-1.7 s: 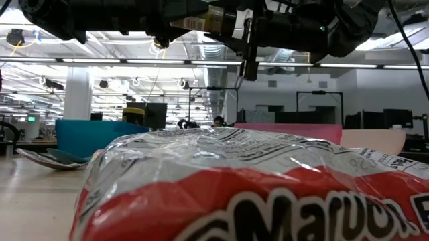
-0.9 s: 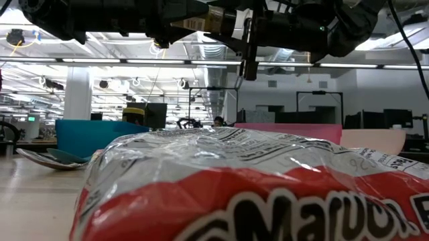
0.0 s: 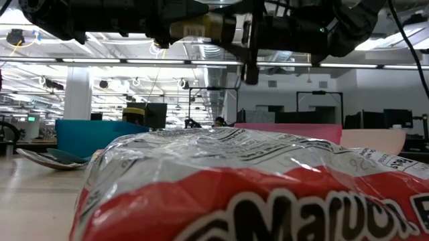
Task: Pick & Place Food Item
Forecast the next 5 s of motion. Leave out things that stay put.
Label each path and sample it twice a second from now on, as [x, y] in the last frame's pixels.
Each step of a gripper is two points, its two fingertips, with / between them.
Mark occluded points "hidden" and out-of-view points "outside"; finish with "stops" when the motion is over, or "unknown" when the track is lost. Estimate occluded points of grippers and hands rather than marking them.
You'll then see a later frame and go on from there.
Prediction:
spice jar with yellow label: [201, 26] [214, 43] [226, 59] [233, 71] [221, 64] [216, 61] [217, 62] [220, 59] [223, 60] [226, 63] [226, 63]
robot's left gripper: [206, 22]/[207, 9] [203, 27]/[204, 13] [182, 35]/[177, 14] [181, 51]/[177, 30] [181, 57]/[177, 37] [190, 64]/[183, 42] [194, 56]/[187, 36] [195, 67]/[188, 45] [196, 60]/[185, 44] [192, 57]/[184, 50] [191, 58]/[185, 47]
robot's right gripper: [207, 17]/[205, 41] [207, 48]/[210, 71] [219, 67]/[223, 88] [235, 55]/[240, 73] [221, 48]/[225, 64] [219, 51]/[222, 67] [220, 48]/[222, 65] [222, 45]/[224, 62] [226, 48]/[228, 65] stops

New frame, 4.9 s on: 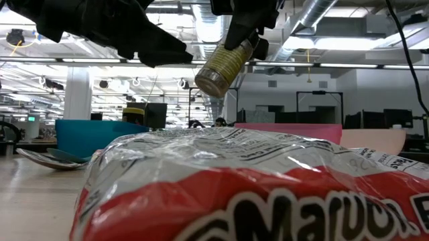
spice jar with yellow label: [227, 64] [223, 62] [220, 61] [216, 59] [212, 57] stops
robot's left gripper: [191, 58]/[186, 49] [194, 60]/[190, 44] [200, 60]/[195, 38] [215, 67]/[211, 43] [220, 69]/[215, 44] [222, 74]/[217, 51] [222, 70]/[219, 54] [222, 70]/[219, 55] [221, 72]/[218, 58] [220, 74]/[217, 60] [220, 76]/[217, 62]
robot's right gripper: [230, 51]/[232, 68] [225, 48]/[228, 65] [219, 47]/[221, 63] [220, 44]/[222, 61] [213, 41]/[215, 58] [214, 42]/[216, 59] [214, 42]/[216, 59] [214, 42]/[216, 59] [214, 40]/[217, 60] [219, 40]/[221, 60] [235, 3]/[234, 27]

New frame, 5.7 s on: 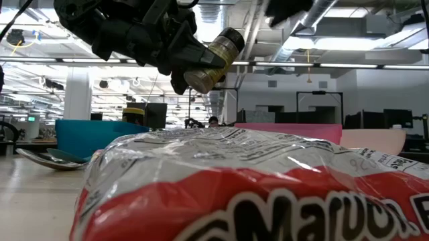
spice jar with yellow label: [214, 60] [218, 50] [221, 39] [222, 32] [222, 30] [221, 32] [221, 37] [221, 35] [221, 33] stops
robot's left gripper: [224, 77]/[224, 65] [227, 70]/[228, 58] [232, 52]/[234, 39] [233, 44]/[235, 31] [233, 44]/[235, 29] [233, 45]/[234, 30] [232, 49]/[234, 35] [232, 49]/[233, 35] [233, 44]/[234, 29] stops
robot's right gripper: [268, 16]/[271, 28] [291, 49]/[297, 60] [275, 38]/[277, 55] [258, 30]/[257, 51] [243, 19]/[241, 42] [235, 22]/[231, 48] [233, 35]/[231, 59] [254, 45]/[253, 65] [251, 40]/[251, 63] [249, 20]/[245, 45] [239, 19]/[237, 45]

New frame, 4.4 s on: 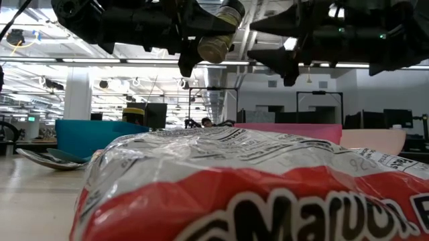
robot's right gripper: [249, 29]/[247, 54] [238, 23]/[237, 48] [239, 15]/[236, 42] [238, 18]/[236, 46] [239, 14]/[236, 49] [234, 12]/[232, 45] [208, 18]/[208, 50] [214, 11]/[213, 44] [213, 9]/[211, 41] [212, 15]/[212, 46] [212, 23]/[213, 44]

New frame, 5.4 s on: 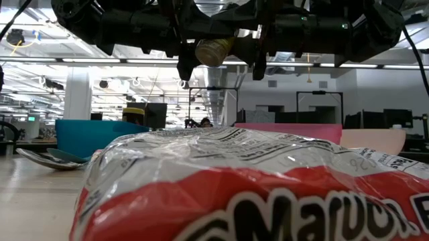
spice jar with yellow label: [218, 35] [218, 35] [218, 36] [219, 43] [226, 47] [230, 45] [233, 43] [233, 42] [218, 47] [212, 47] [212, 50]
robot's left gripper: [232, 47]/[233, 31] [232, 47]/[233, 31] [232, 48]/[233, 32] [231, 58]/[231, 34] [227, 66]/[228, 37] [207, 48]/[204, 18] [206, 50]/[203, 21] [207, 41]/[202, 9] [213, 46]/[209, 14] [217, 45]/[213, 12] [230, 47]/[229, 15]
robot's right gripper: [212, 25]/[213, 44] [212, 26]/[213, 43] [212, 26]/[212, 43] [211, 34]/[213, 50] [215, 41]/[217, 56] [232, 51]/[234, 65] [232, 52]/[232, 69] [222, 34]/[222, 52] [201, 38]/[201, 56] [200, 34]/[200, 52] [200, 40]/[202, 57]

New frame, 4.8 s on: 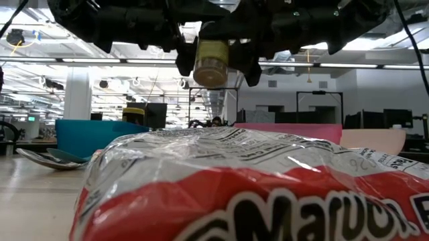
robot's left gripper: [230, 48]/[228, 16] [229, 46]/[230, 18] [230, 42]/[230, 22] [230, 42]/[230, 23] [230, 42]/[230, 23] [230, 42]/[230, 23] [230, 42]/[230, 23] [230, 43]/[230, 24] [229, 46]/[230, 27] [228, 50]/[229, 33] [228, 51]/[229, 33]
robot's right gripper: [200, 40]/[202, 57] [199, 40]/[202, 57] [199, 40]/[202, 57] [199, 40]/[202, 57] [199, 40]/[202, 57] [199, 40]/[202, 57] [199, 39]/[202, 58] [199, 35]/[202, 60] [204, 53]/[206, 76] [214, 68]/[215, 89] [247, 68]/[244, 87]

